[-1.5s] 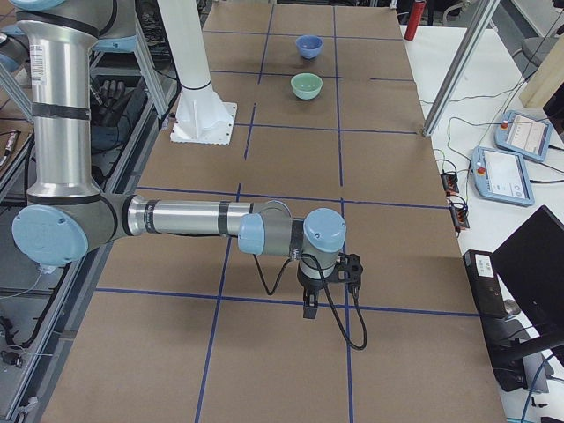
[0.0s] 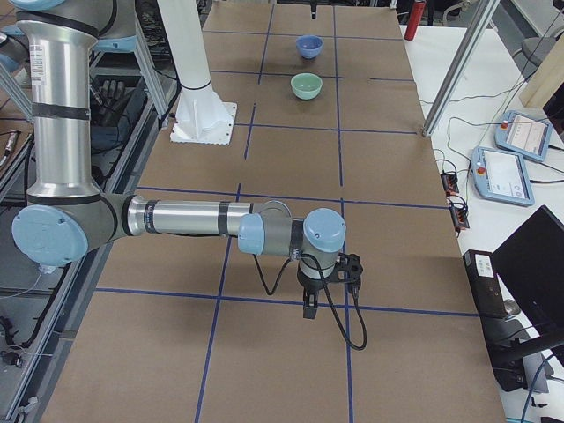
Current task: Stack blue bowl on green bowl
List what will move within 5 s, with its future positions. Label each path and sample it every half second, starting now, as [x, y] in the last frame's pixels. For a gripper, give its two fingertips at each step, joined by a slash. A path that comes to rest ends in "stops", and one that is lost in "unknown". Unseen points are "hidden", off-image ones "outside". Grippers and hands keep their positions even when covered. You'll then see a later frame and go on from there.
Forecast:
blue bowl: [309, 47] [309, 47] [309, 47] [309, 47] [309, 47] [310, 46] [314, 42] [314, 51] [310, 73] [309, 78] [308, 80]
right gripper: [314, 18]/[314, 16] [311, 29]/[311, 26] [309, 38]/[309, 35] [309, 38]/[309, 35] [309, 37]/[309, 35] [310, 36]/[310, 34] [312, 34]/[312, 32] [311, 42]/[311, 41] [306, 64]/[306, 62] stops

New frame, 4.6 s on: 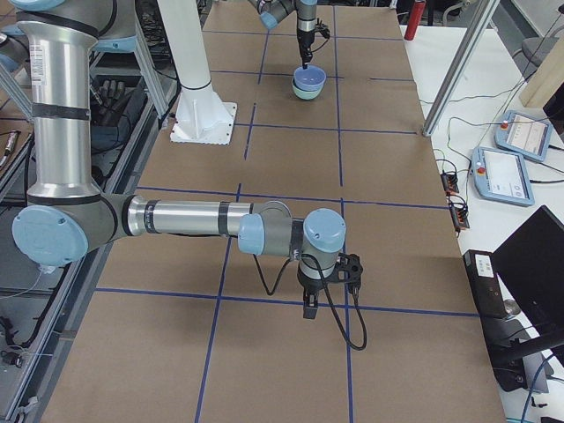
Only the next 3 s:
right gripper: [305, 70]/[305, 67] [307, 65]/[307, 62] [312, 53]/[312, 50] [319, 34]/[319, 32] outside outside outside

